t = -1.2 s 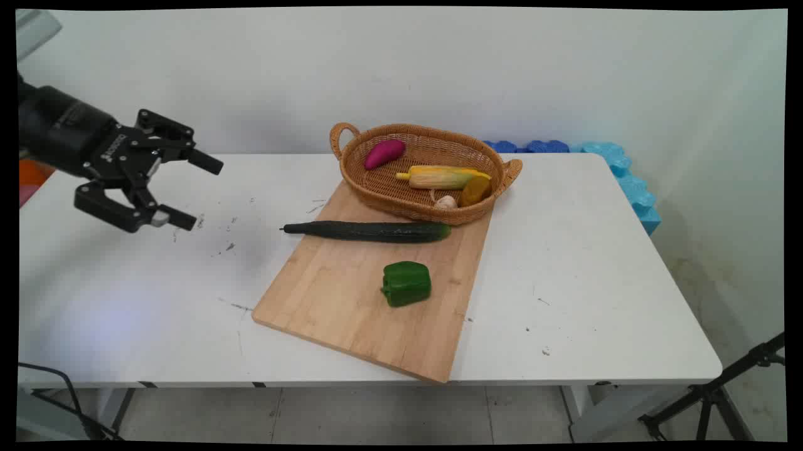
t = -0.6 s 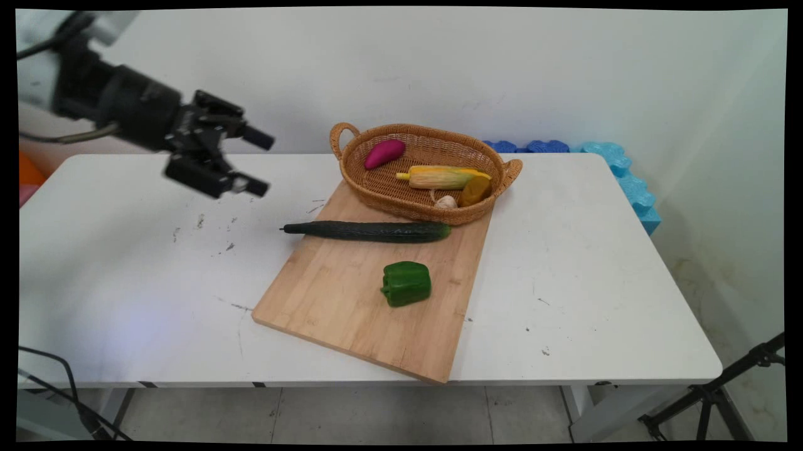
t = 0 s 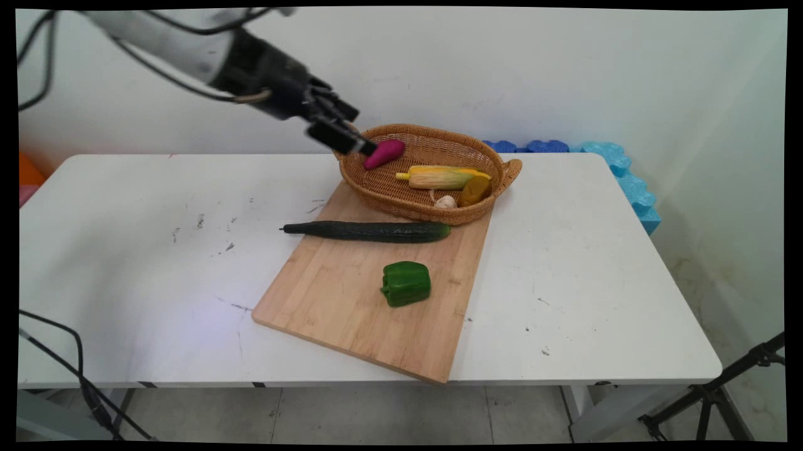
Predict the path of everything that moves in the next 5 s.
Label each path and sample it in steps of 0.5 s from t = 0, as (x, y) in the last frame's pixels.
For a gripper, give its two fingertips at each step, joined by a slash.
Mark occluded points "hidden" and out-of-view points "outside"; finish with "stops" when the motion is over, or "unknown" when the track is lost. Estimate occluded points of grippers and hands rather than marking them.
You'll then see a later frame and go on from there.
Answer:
yellow-brown potato: (474, 192) (474, 192) (474, 192) (474, 192) (474, 192) (474, 192) (473, 191) (471, 190) (465, 176) (452, 155) (419, 155)
black two-finger gripper: (374, 150)/(358, 115) (424, 159)/(406, 130) (466, 170)/(447, 146) (485, 186)/(466, 163) (497, 194)/(475, 173) (496, 194)/(476, 176) (490, 194)/(475, 179) (484, 195)/(473, 183) (478, 181)/(468, 168) (465, 162)/(454, 148) (425, 167)/(418, 148)

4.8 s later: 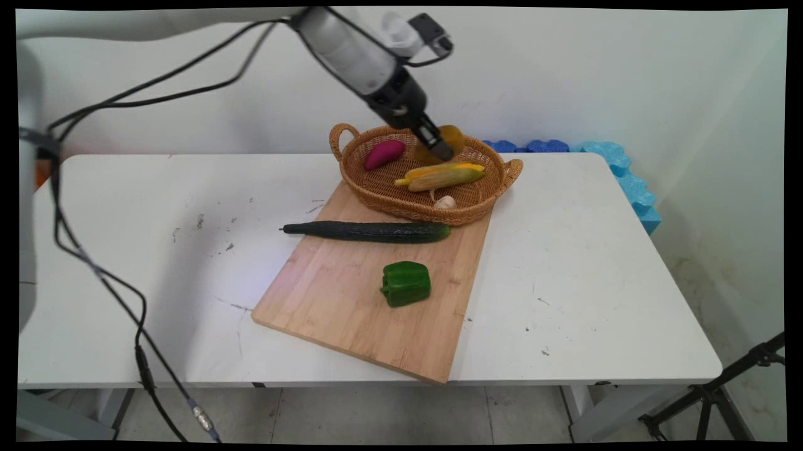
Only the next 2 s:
yellow-brown potato: (439, 145) (390, 169) (370, 200) (353, 232) (338, 259)
black two-finger gripper: (449, 155)/(439, 139) (389, 185)/(387, 163) (370, 216)/(370, 193) (353, 247)/(355, 223) (339, 274)/(343, 249)

